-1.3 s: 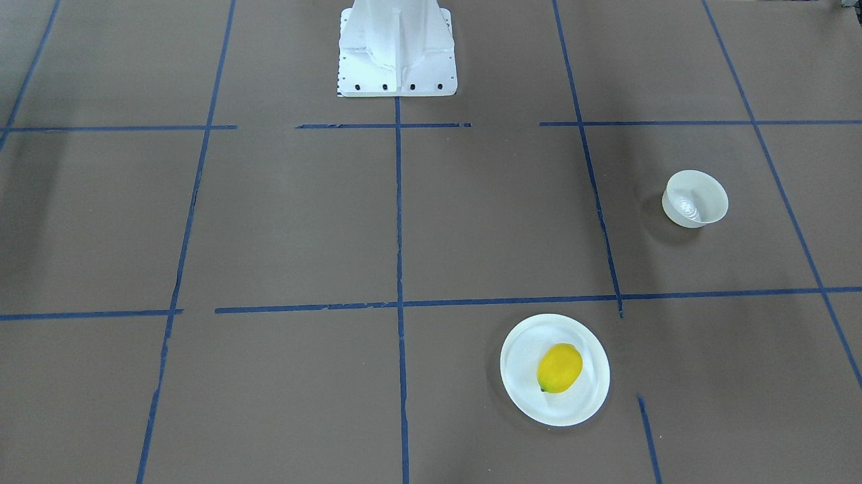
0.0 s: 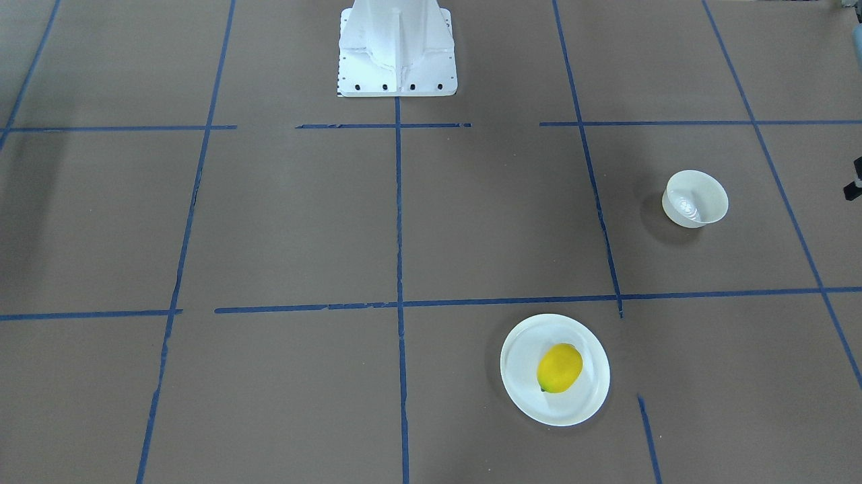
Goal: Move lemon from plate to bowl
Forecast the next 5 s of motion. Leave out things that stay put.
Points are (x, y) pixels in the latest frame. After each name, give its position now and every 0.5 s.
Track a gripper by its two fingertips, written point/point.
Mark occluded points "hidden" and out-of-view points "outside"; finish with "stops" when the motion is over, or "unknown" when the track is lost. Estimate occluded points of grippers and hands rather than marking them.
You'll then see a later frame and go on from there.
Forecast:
yellow lemon: (559, 367) (559, 367) (559, 367) (559, 367) (559, 367) (559, 367) (559, 367) (582, 355) (626, 333) (664, 302) (683, 249)
robot's left gripper: outside/(846, 198) (749, 260)/(690, 246) (666, 313)/(610, 296) (604, 364)/(551, 342) (587, 379)/(535, 358) (587, 385)/(537, 365) (582, 386)/(533, 367) (577, 387)/(539, 374) (626, 372)/(586, 360) (692, 303)/(653, 294) (743, 231)/(707, 228)

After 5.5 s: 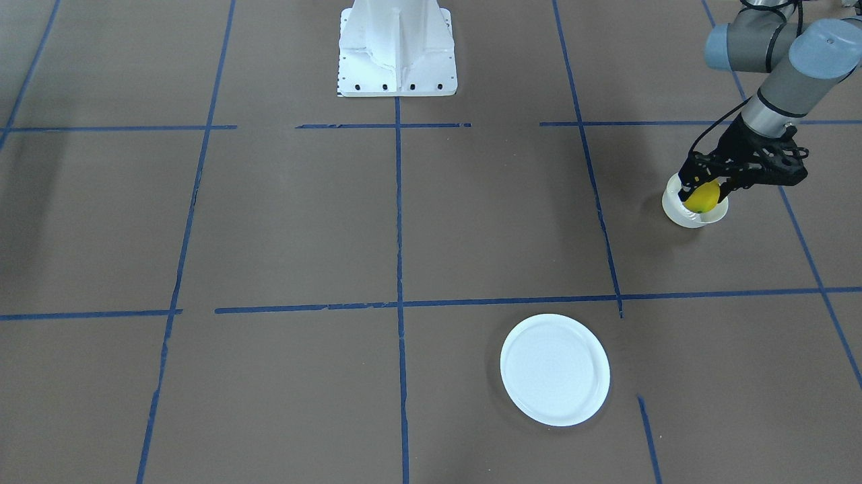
robot's left gripper: (712, 203)/(681, 201) (714, 189)/(683, 187) (714, 187)/(681, 185) (710, 179)/(669, 175) (747, 178)/(702, 169) (848, 186)/(791, 174) outside outside stops

